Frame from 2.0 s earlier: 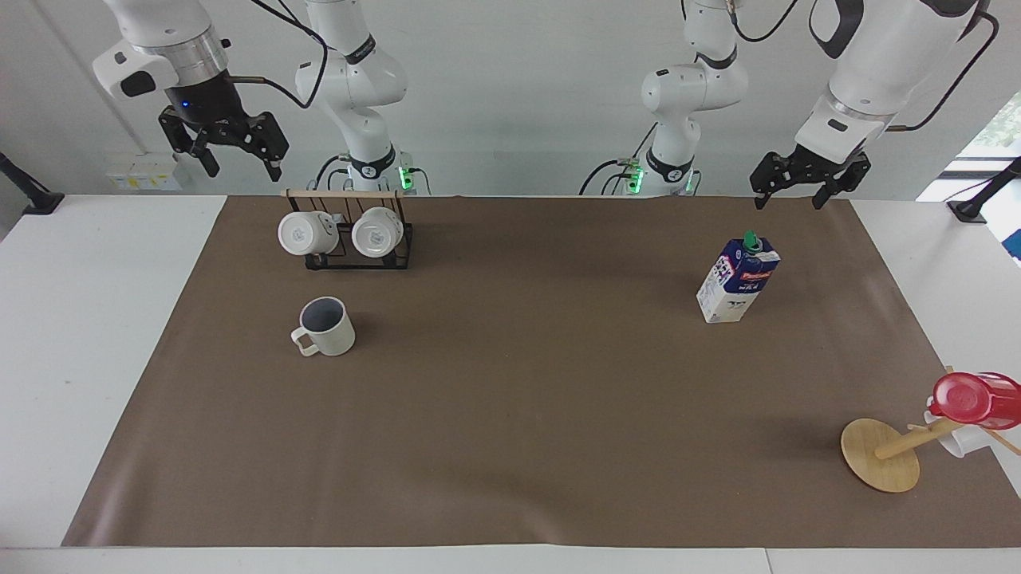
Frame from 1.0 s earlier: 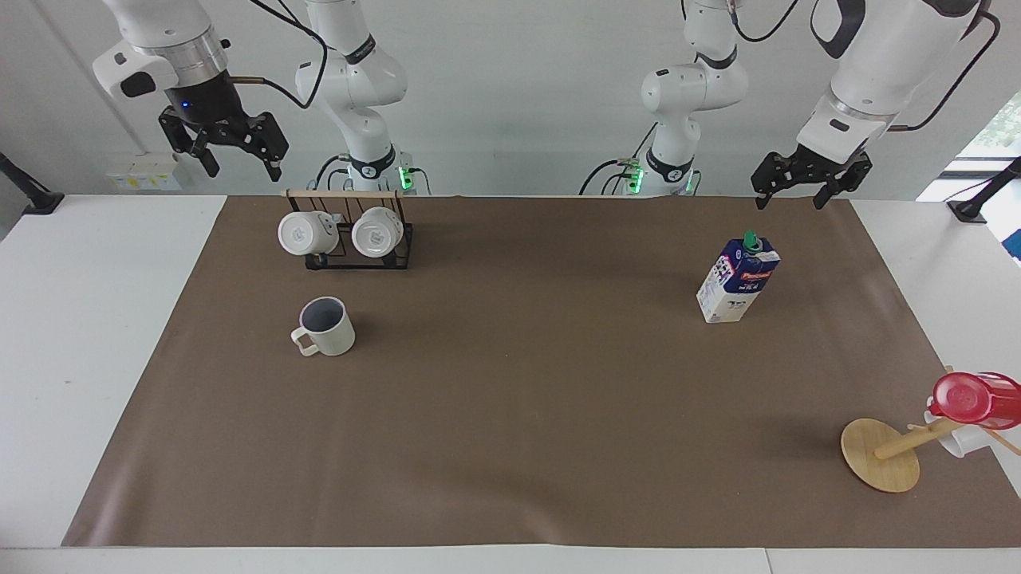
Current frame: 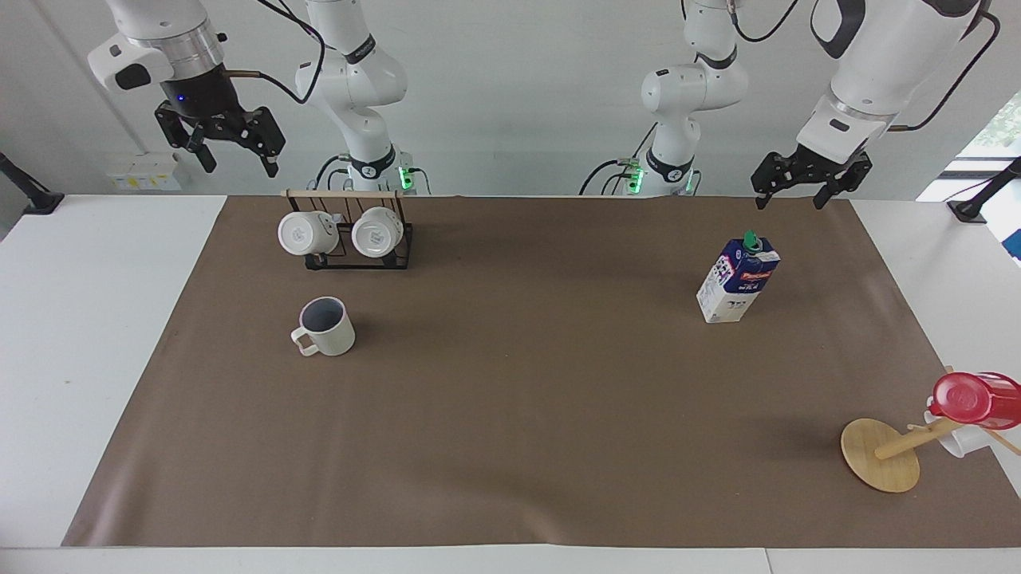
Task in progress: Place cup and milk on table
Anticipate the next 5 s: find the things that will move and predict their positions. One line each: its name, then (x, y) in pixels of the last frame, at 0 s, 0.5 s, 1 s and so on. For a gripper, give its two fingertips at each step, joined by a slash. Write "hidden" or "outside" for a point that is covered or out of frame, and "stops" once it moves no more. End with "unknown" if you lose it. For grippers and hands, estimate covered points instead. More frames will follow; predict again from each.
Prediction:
robot's right gripper: (213, 168)/(271, 173) (216, 170)/(274, 175) (217, 171)/(275, 175) (217, 171)/(276, 176) (219, 172)/(277, 176) (262, 216)/(318, 219) (292, 285)/(342, 292) (319, 317)/(364, 325) (319, 323)/(361, 331) (326, 331)/(352, 336) (344, 334)/(346, 334)

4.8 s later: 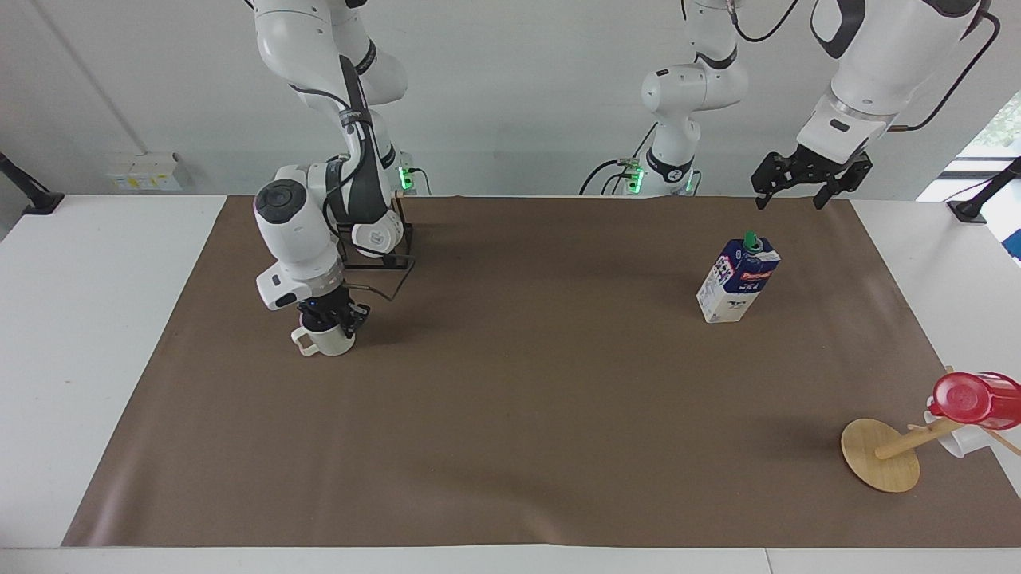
white mug with dark interior: (325, 328) (325, 333) (336, 328) (384, 315) (425, 304) (466, 298) (490, 297) stops
robot's left gripper: (764, 205)/(817, 205) (764, 205)/(817, 205) (764, 205)/(817, 205) (764, 205)/(817, 205) (764, 205)/(817, 205) (761, 205)/(815, 205) (760, 206)/(813, 205) (760, 212)/(811, 211) (754, 224)/(804, 222) (750, 238)/(799, 236) (742, 249)/(790, 247)
robot's right gripper: (339, 333)/(351, 335) (344, 334)/(346, 334) (346, 332)/(348, 333) (399, 320)/(401, 321) (456, 304)/(458, 305) (495, 302)/(496, 303) (507, 306)/(508, 307) (509, 304)/(511, 305) (506, 303)/(508, 304) (507, 302)/(509, 303) (499, 297)/(517, 306)

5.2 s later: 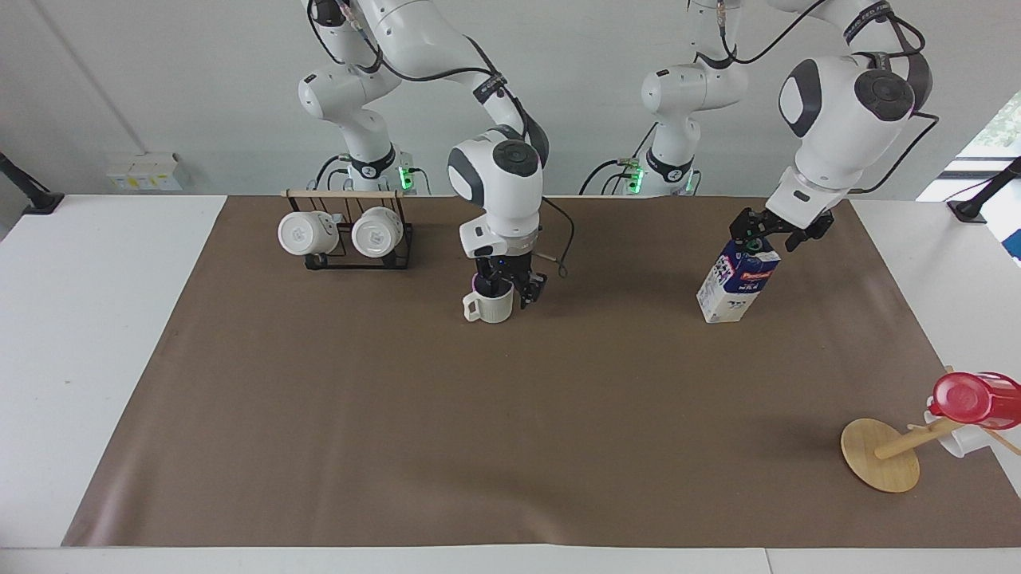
blue and white milk carton: (737, 279) (737, 279) (737, 279) (737, 279) (737, 279) (737, 279) (725, 278) (681, 269) (640, 265) (592, 266) (565, 270)
robot's left gripper: (739, 250)/(786, 249) (732, 260)/(778, 259) (732, 259)/(778, 259) (733, 261)/(773, 260) (736, 262)/(768, 262) (739, 262)/(765, 262) (727, 258)/(753, 257) (654, 239)/(680, 238) (627, 234)/(651, 234) (580, 242)/(604, 241) (560, 246)/(584, 245)
robot's right gripper: (495, 293)/(524, 307) (474, 277)/(517, 288) (407, 263)/(454, 273) (305, 246)/(355, 254) (243, 234)/(292, 242) (214, 207)/(267, 215) (197, 162)/(255, 169) (199, 173)/(257, 180) (222, 178)/(281, 182) stops

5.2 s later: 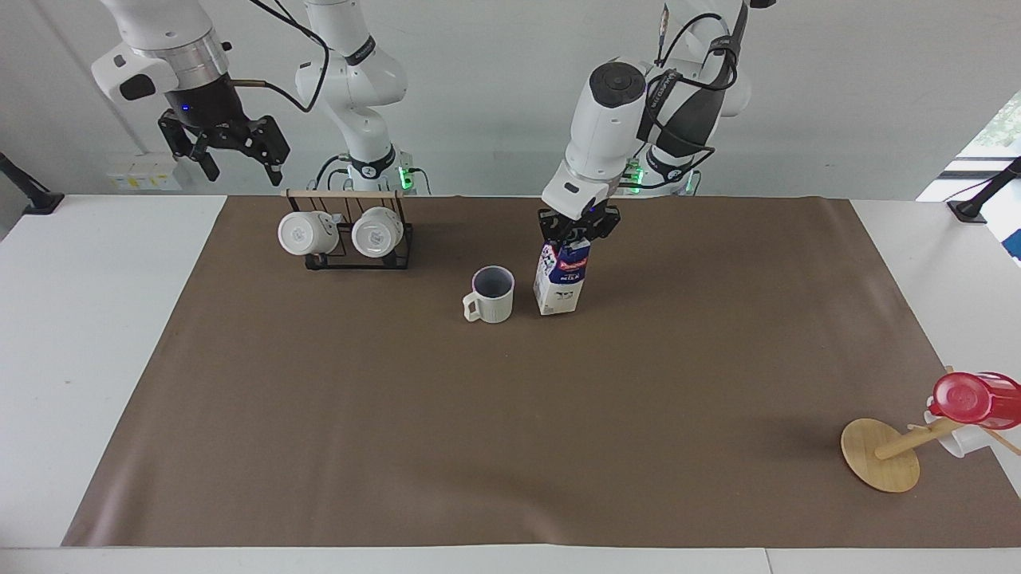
robot's left gripper: (558, 249)/(582, 248) (559, 259)/(583, 257) (553, 261)/(579, 259) (542, 258)/(588, 255) (564, 228)/(612, 223) (675, 196)/(728, 192) (732, 192)/(787, 190) (763, 196)/(817, 192) (775, 202)/(829, 197) (764, 202)/(818, 199) (761, 200)/(815, 197)

